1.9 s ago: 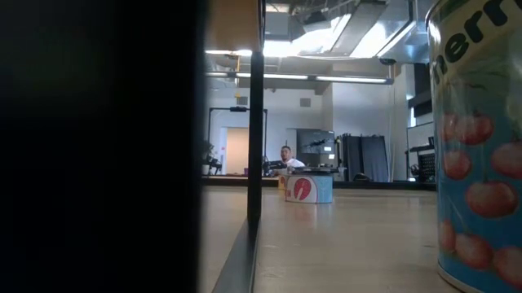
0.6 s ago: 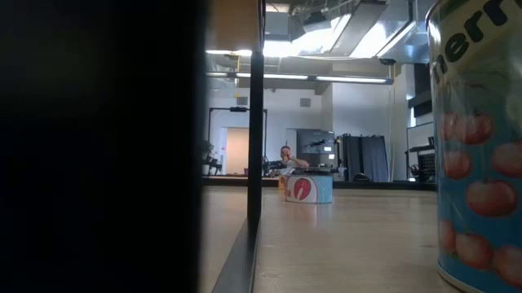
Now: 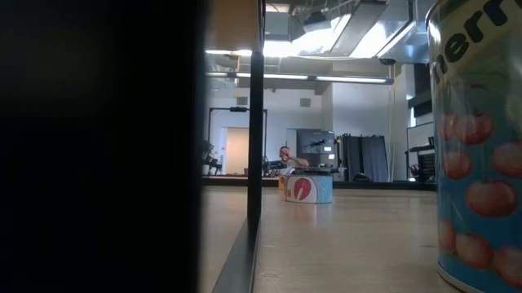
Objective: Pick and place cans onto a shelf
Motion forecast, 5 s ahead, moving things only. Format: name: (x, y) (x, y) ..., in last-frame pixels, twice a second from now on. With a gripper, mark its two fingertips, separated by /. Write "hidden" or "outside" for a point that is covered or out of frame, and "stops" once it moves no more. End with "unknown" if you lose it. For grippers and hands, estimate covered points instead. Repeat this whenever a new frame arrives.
red patterned can: hidden hidden hidden (217, 156) (219, 168) (219, 171) (219, 174) (219, 176) (219, 176) (219, 174) (220, 162)
robot's left gripper: outside outside outside outside outside outside (152, 5)/(149, 2) (196, 67)/(191, 66) (203, 125)/(199, 126) (208, 138)/(205, 140) (210, 158)/(207, 160)
robot's right gripper: (228, 0)/(228, 0) (232, 21)/(232, 21) (213, 88)/(213, 88) (218, 153)/(218, 153) (218, 154)/(218, 154) (216, 146)/(216, 148) (234, 40)/(233, 44) outside outside stops

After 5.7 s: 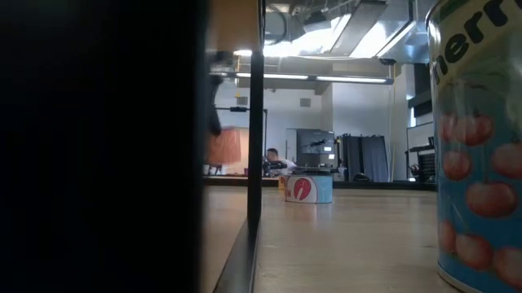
red patterned can: (223, 146) (203, 55) hidden hidden hidden hidden hidden hidden hidden hidden hidden
robot's left gripper: (223, 127)/(223, 127) (200, 23)/(200, 23) outside outside outside stops

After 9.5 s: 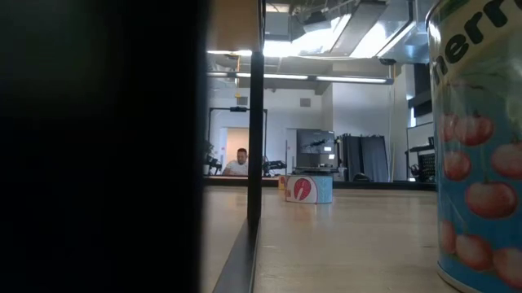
yellow bean can: hidden hidden hidden hidden hidden hidden hidden hidden (218, 62) (208, 114) (212, 164)
robot's right gripper: outside outside outside outside outside outside outside outside (234, 45)/(234, 45) (219, 101)/(219, 102) (222, 146)/(222, 146)

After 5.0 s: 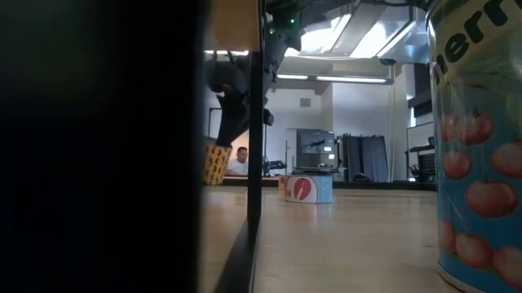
yellow bean can: (212, 164) (215, 168) (215, 169) (216, 169) (215, 168) (222, 170) (233, 176) stops
robot's right gripper: (222, 146)/(222, 146) (224, 149)/(225, 149) (223, 148)/(225, 149) (223, 149)/(225, 149) (222, 148)/(224, 149) (229, 151)/(231, 152) (248, 157)/(251, 159) (251, 158)/(253, 159) (240, 144)/(244, 147) (245, 38)/(247, 44) outside

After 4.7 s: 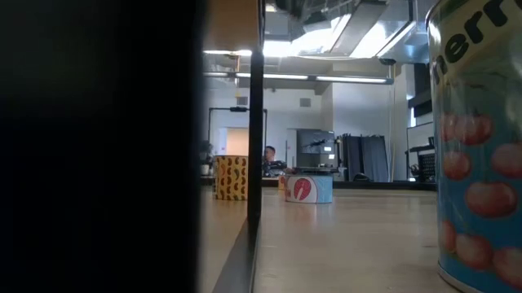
yellow bean can: (232, 177) (232, 177) (232, 177) (232, 177) (232, 177) (232, 177) (232, 177) (234, 177) (235, 174) (232, 145) (219, 81)
robot's left gripper: outside outside (221, 83)/(217, 83) (223, 124)/(219, 126) (228, 144)/(224, 146) (234, 133)/(231, 135) (221, 136)/(216, 137) (223, 151)/(219, 152) (225, 162)/(221, 163) (224, 129)/(223, 129) (203, 36)/(203, 36)

